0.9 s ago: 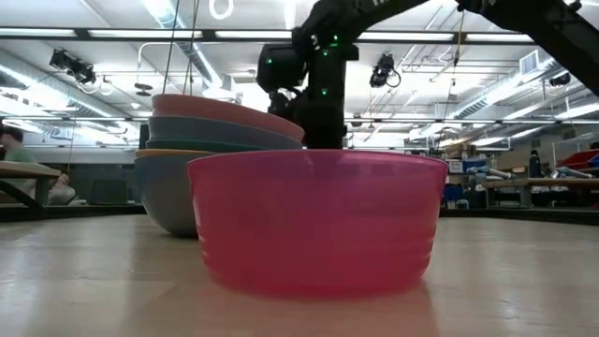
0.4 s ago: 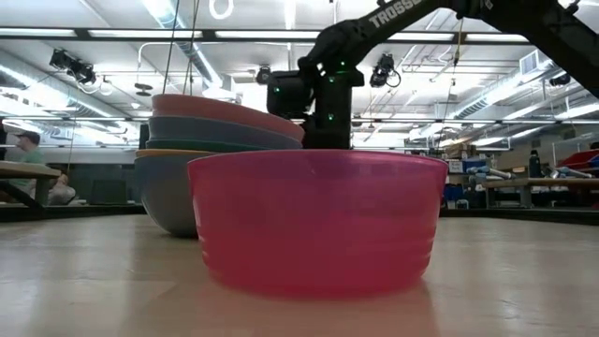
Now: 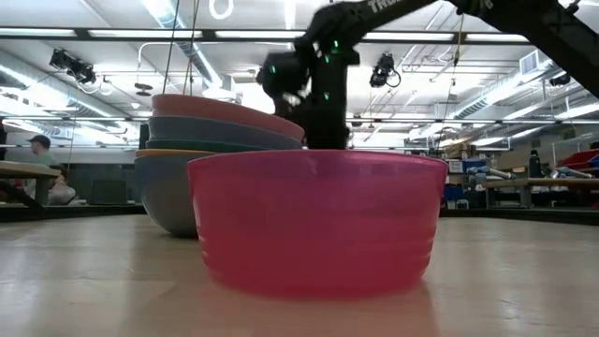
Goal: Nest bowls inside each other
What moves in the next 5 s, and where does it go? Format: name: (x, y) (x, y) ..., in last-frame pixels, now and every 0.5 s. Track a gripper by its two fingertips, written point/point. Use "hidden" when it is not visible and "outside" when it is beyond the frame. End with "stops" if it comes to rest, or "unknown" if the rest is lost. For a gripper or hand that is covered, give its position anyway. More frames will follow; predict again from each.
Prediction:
translucent hot pink bowl: (316, 223) (316, 223) (316, 223) (316, 223) (316, 223) (316, 223) (315, 224) (329, 107) (285, 62) (243, 85) (241, 123)
translucent light purple bowl: hidden (279, 90) (245, 82) hidden hidden hidden hidden hidden hidden hidden hidden
robot's right gripper: (322, 192)/(322, 192) (270, 78)/(270, 78) (231, 66)/(231, 66) (238, 82)/(243, 98) outside/(295, 42) (373, 148)/(375, 157) (379, 202)/(381, 208) (369, 168)/(369, 168) (290, 55)/(290, 55) (263, 92)/(263, 92) (252, 100)/(261, 109)

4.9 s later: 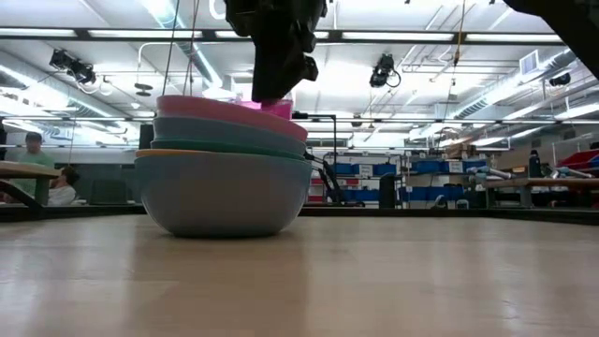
robot's left gripper: outside outside outside outside outside outside outside outside (127, 10)/outside (142, 84)/(131, 73) (143, 85)/(132, 75)
robot's right gripper: (255, 101)/(263, 109) (253, 95)/(260, 103) (216, 119)/(216, 119) outside outside (455, 85)/(455, 85) (449, 117)/(449, 117) stops

